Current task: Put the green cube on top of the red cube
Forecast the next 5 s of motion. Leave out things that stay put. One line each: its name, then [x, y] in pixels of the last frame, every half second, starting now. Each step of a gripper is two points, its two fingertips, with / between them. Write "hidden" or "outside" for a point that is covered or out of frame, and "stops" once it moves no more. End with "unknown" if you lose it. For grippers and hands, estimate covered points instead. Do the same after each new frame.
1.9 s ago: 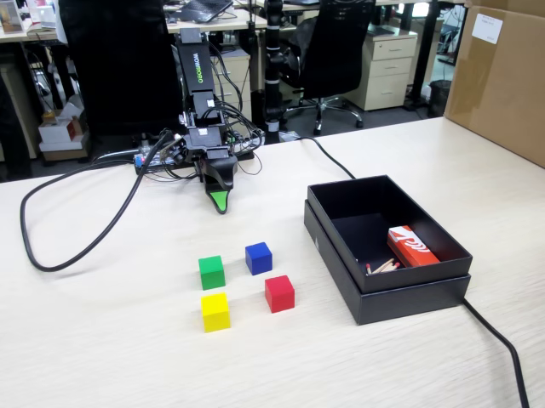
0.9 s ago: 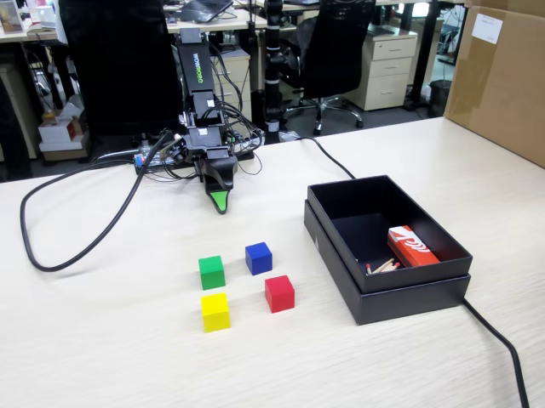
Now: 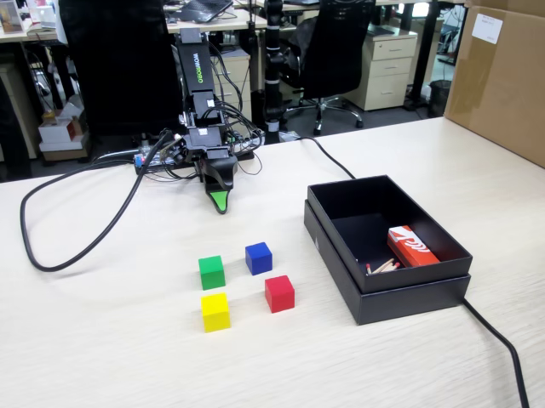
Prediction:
green cube: [211, 273] [211, 273] [211, 273] [211, 273] [211, 273] [211, 273] [211, 273] [211, 273] [212, 272] [213, 266] [246, 241]
black robot gripper: [229, 189]/[222, 212] [229, 189]/[222, 212] [229, 189]/[222, 212] [230, 194]/[221, 212] [224, 198]/[217, 205] [220, 223]/[215, 220] [218, 261]/[213, 249] [213, 285]/[211, 267] [212, 286]/[211, 267] [213, 282]/[212, 263] [248, 257]/[242, 239]

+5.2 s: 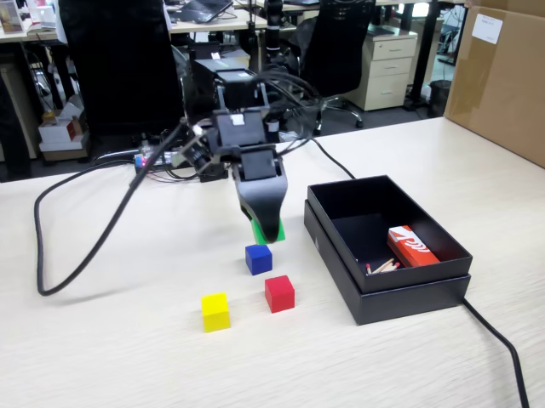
green cube: [267, 226] [276, 260] [277, 266] [279, 269] [281, 275] stops
black robot gripper: [272, 241]/[262, 224] [281, 275]/[272, 257] [281, 282]/[272, 262] [283, 284]/[274, 265] [289, 283]/[275, 266] [275, 212]/[261, 218] [244, 179]/[233, 187] [231, 194]/[221, 196] [235, 192]/[226, 209] stops

